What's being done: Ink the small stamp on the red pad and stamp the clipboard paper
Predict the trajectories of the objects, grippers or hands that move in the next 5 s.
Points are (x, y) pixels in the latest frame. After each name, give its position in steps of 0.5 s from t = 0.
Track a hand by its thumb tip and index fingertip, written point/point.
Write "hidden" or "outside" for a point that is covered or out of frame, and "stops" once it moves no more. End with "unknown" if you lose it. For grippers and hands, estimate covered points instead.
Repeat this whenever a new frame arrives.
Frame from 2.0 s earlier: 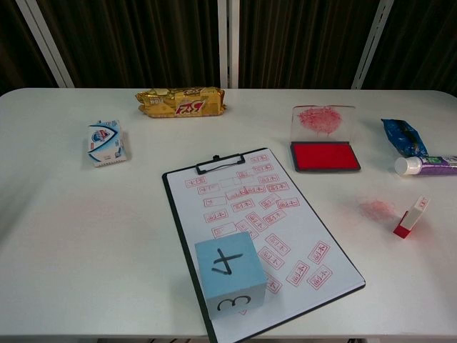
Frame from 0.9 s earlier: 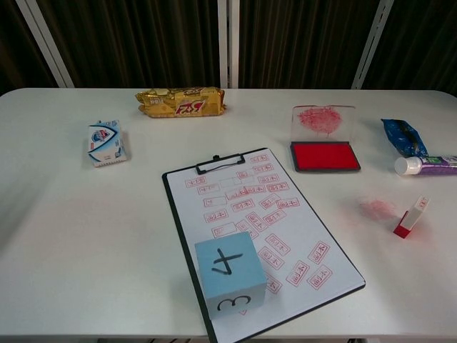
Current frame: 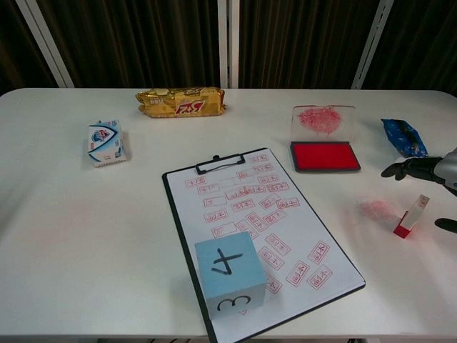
small white stamp with red base: (411, 217) (411, 217) (411, 217) (409, 216) (409, 214) (396, 179) (355, 135) (329, 139) (330, 143) (330, 145) (326, 119)
grey five-fingered robot hand: (435, 222)/(381, 175) (420, 219)/(396, 198) (417, 221)/(398, 204) (413, 220)/(401, 207) (411, 219)/(403, 208) (397, 184)/(391, 172) (352, 139)/(347, 127) (326, 144)/(321, 133) (326, 149)/(321, 138) (326, 152)/(321, 141) (323, 124)/(318, 112)

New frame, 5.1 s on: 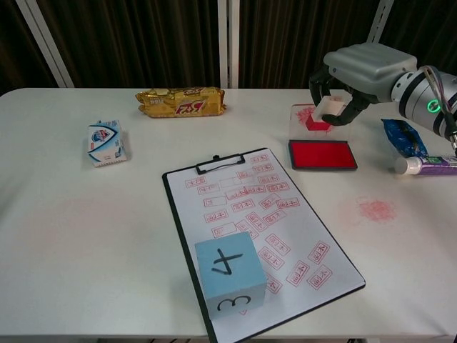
small white stamp with red base: (325, 113) (316, 161) (317, 194) (306, 203) (298, 206) (295, 209) (293, 210) (291, 202) (311, 188) (368, 186) (381, 196)
grey five-fingered robot hand: (322, 117)/(318, 105) (316, 167)/(308, 154) (317, 200)/(308, 188) (305, 209)/(297, 197) (298, 212)/(289, 201) (295, 215)/(286, 203) (293, 216)/(284, 206) (290, 209)/(282, 198) (310, 196)/(302, 184) (366, 193)/(359, 182) (379, 202)/(372, 190)

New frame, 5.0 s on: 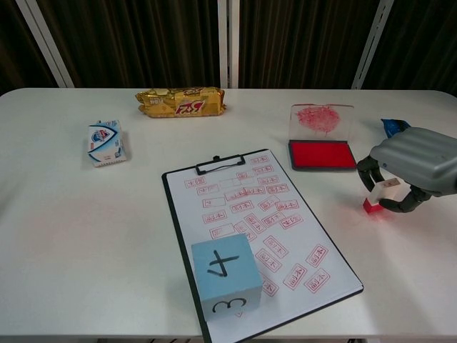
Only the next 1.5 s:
robot's right hand: (389, 184) (386, 189) (376, 190) (371, 187)

